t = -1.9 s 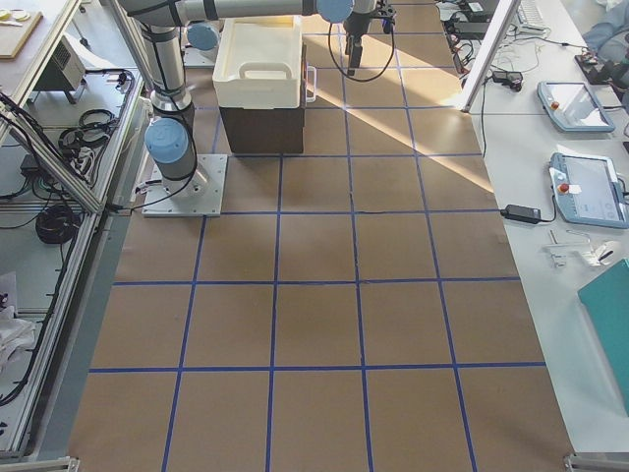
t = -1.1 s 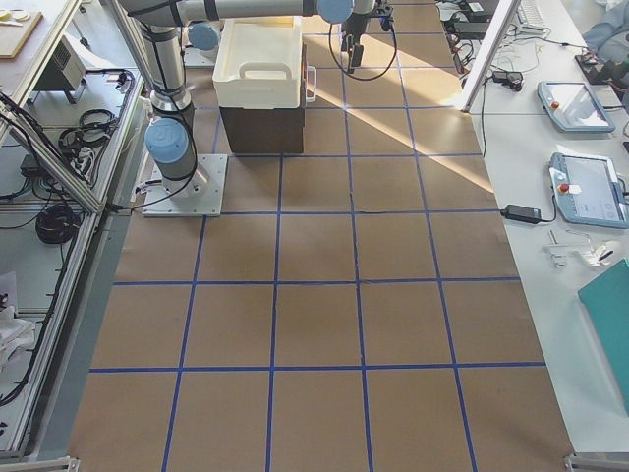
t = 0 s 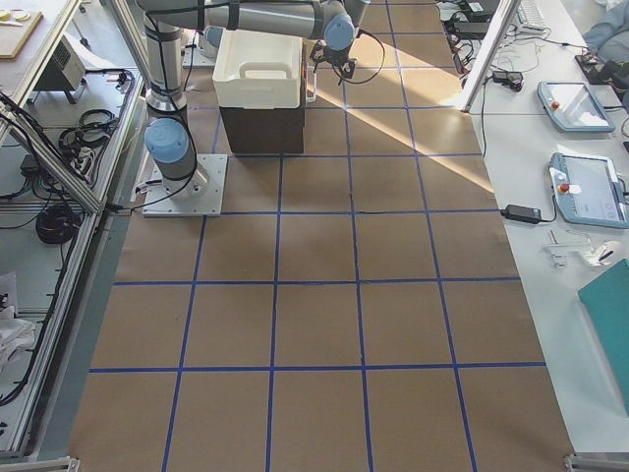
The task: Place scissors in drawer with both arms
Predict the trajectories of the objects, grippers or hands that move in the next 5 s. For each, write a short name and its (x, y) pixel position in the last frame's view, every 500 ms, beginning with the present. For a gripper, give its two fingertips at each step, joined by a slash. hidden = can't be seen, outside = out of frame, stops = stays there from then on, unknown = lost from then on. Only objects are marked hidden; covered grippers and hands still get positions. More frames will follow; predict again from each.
robot's left gripper: outside outside outside (361, 7)/(343, 7) (361, 13)/(344, 13) (361, 16)/(344, 16) (358, 18)/(346, 18) (357, 17)/(350, 17) (360, 14)/(353, 14) (367, 7)/(360, 7) (372, 3)/(364, 4)
robot's right gripper: (316, 73)/(338, 85) (321, 83)/(345, 90) (319, 83)/(343, 88) (314, 81)/(337, 87) (311, 82)/(334, 88) (308, 85)/(331, 92) (309, 86)/(332, 93) (312, 85)/(335, 91) (315, 86)/(338, 91) (319, 86)/(342, 91) (322, 87)/(345, 92)

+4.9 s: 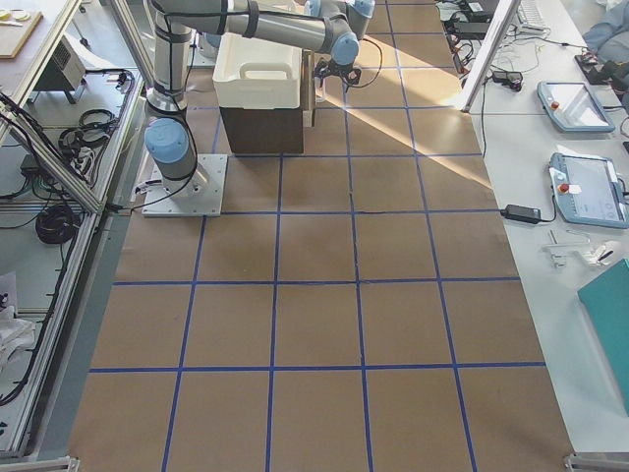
wooden drawer with white handle: (289, 88) (297, 88) (304, 88) (311, 89) (318, 89) (323, 89) (326, 89) stops
robot's left gripper: (371, 3)/(363, 4) (374, 2)/(366, 3) (374, 2)/(366, 3) (374, 3)/(366, 4) (373, 4)/(364, 6) (370, 10)/(361, 11) (364, 21)/(355, 22) (358, 23)/(349, 23) (355, 24)/(346, 24) (353, 28)/(344, 28) (347, 39)/(338, 39)
robot's right gripper: (321, 87)/(344, 92) (329, 87)/(352, 91) (335, 86)/(358, 91) (342, 89)/(365, 92) (350, 90)/(374, 94) (356, 91)/(379, 94) (359, 91)/(382, 94) (361, 92)/(384, 95) (362, 89)/(385, 92) (357, 80)/(381, 84) (352, 70)/(377, 80)

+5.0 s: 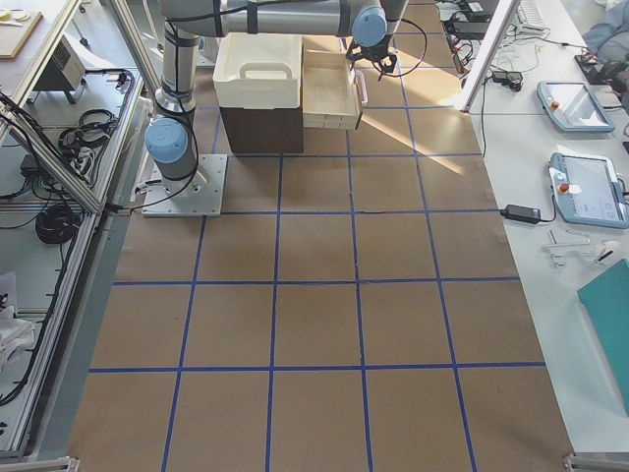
orange-handled scissors: hidden hidden (325, 63) (325, 66) (324, 72) (324, 77) stops
robot's left gripper: (347, 39)/(337, 40) (335, 56)/(326, 57) (330, 66)/(320, 66) (328, 71)/(318, 71) (328, 72)/(318, 72) (335, 64)/(314, 65) (338, 34)/(319, 42) outside/(334, 9) outside outside outside
robot's right gripper: (352, 70)/(377, 80) (350, 63)/(372, 80) (355, 58)/(366, 78) (356, 59)/(362, 79) stops

